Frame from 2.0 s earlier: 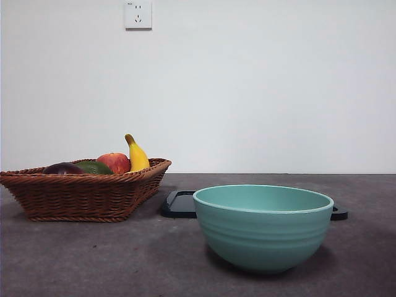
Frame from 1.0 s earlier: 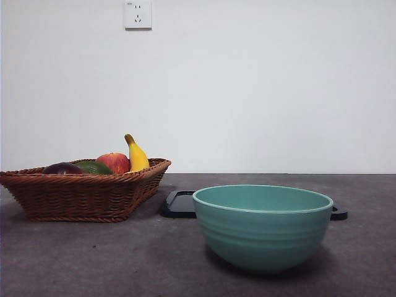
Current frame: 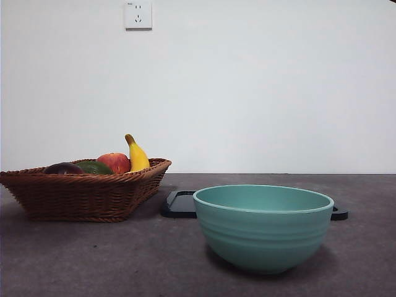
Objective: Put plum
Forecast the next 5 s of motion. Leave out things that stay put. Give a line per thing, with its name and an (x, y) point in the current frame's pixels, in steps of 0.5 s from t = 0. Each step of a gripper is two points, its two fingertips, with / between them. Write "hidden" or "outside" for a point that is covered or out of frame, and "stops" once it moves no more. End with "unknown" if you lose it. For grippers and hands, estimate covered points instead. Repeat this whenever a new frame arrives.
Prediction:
dark red plum: (63, 182) (63, 182) (63, 182) (69, 177) (83, 166) (150, 91) (230, 117) (259, 209) (261, 218) stops
left gripper: outside outside (24, 104)/(68, 87) (46, 147)/(88, 140) (65, 155)/(99, 149) (132, 99)/(164, 73) (208, 124)/(245, 100) (236, 204)/(277, 208) (240, 196)/(283, 197) (201, 94)/(241, 79) (120, 39)/(150, 5)

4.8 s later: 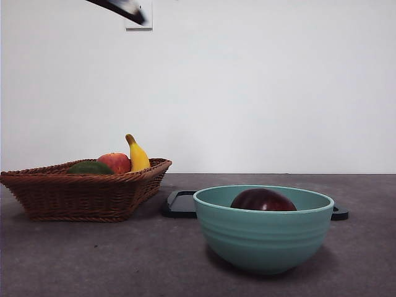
dark red plum: (262, 218) (262, 218) (262, 218) (262, 218) (262, 218) (262, 218) (266, 217) (262, 196) (254, 162) (249, 148) (243, 161)
teal bowl: (263, 228) (263, 228) (263, 228) (263, 228) (263, 228) (263, 228) (266, 227) (261, 206) (254, 170) (248, 155) (242, 167)
left gripper: (144, 23)/(176, 0) (90, 58)/(117, 10) (48, 86)/(71, 18) (49, 83)/(71, 14) (52, 79)/(73, 5) stops
right gripper: outside outside outside (328, 21)/(366, 33) (310, 118)/(353, 148) (290, 183)/(322, 191) (294, 204)/(309, 203) (292, 189)/(300, 187) (284, 157)/(290, 155) (276, 146)/(282, 144) (269, 160)/(274, 159)

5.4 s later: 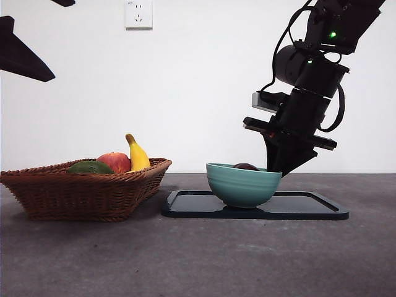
left gripper: (52, 79)/(73, 4) (52, 79)/(73, 4) (52, 79)/(73, 4) (52, 79)/(73, 4) (53, 79)/(73, 4) (53, 79)/(74, 4) (53, 79)/(74, 4) (62, 74)/(81, 3) (100, 54)/(119, 0) (160, 42)/(184, 14) (212, 107)/(245, 89)
right gripper: (270, 179)/(276, 179) (268, 180)/(277, 180) (267, 129)/(283, 132) (294, 49)/(312, 56) (344, 14)/(362, 28) (376, 22)/(390, 42) (386, 33)/(395, 58) (382, 32)/(395, 58) stops

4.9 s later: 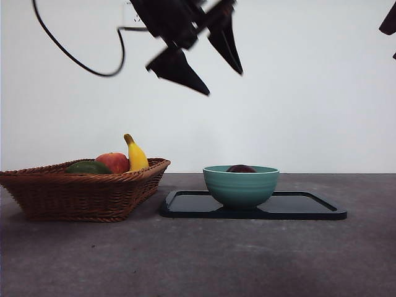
dark red plum: (243, 180) (243, 180) (243, 180) (241, 179) (232, 142) (186, 51) (118, 33) (87, 102) (73, 159) (74, 179) (75, 181)
left gripper: (209, 94)/(241, 74) (226, 159)/(259, 150) (228, 175)/(261, 173) (227, 178)/(261, 178) (220, 146)/(250, 143) (173, 56)/(199, 44) (104, 38)/(129, 26) (72, 107)/(105, 96) (59, 160)/(93, 156) (61, 173)/(97, 169) (52, 117)/(84, 93)
right gripper: (382, 32)/(395, 58) (382, 32)/(395, 58) (382, 32)/(395, 58) (382, 32)/(395, 58) (382, 32)/(395, 58) (382, 32)/(395, 58) (381, 31)/(393, 58) (379, 30)/(392, 57) (375, 28)/(389, 55) (374, 27)/(388, 54) (371, 25)/(384, 51)

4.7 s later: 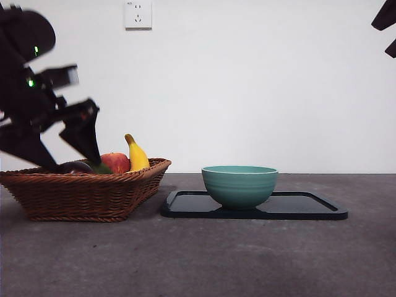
teal bowl: (240, 187) (240, 187) (240, 187) (240, 187) (240, 187) (240, 187) (240, 187) (240, 187) (240, 187) (239, 174) (253, 109)
left gripper: (60, 171)/(99, 165) (45, 68)/(71, 30) (20, 48)/(36, 0) stops
right gripper: (374, 27)/(388, 54) (368, 23)/(381, 49) (367, 22)/(380, 48) (365, 27)/(382, 51) (319, 40)/(344, 61) (279, 71)/(309, 87) (261, 129)/(289, 139) (259, 171)/(288, 179) (267, 179)/(273, 178) (267, 166)/(272, 165) (282, 99)/(286, 99)

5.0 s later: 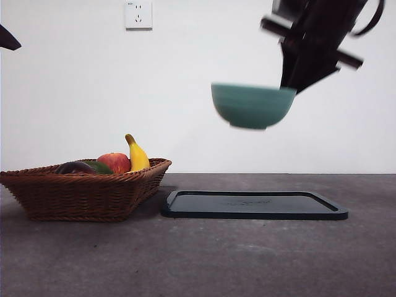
teal bowl: (253, 106) (260, 39) (261, 122) (260, 182) (258, 226) stops
left gripper: (19, 48)/(35, 0) (17, 48)/(33, 0) (17, 48)/(33, 0) (17, 48)/(33, 0) (17, 48)/(33, 0) (17, 48)/(33, 0) (17, 48)/(33, 0) (18, 48)/(33, 0) (21, 37)/(32, 4) (28, 17)/(33, 11) outside
right gripper: (282, 96)/(287, 96) (295, 31)/(303, 34) (293, 106)/(303, 107) (291, 162)/(300, 161) (286, 199)/(301, 198) (279, 122)/(301, 129) (295, 43)/(317, 63) (330, 8)/(347, 42) (331, 12)/(344, 37) (335, 21)/(340, 28) (335, 21)/(340, 28)

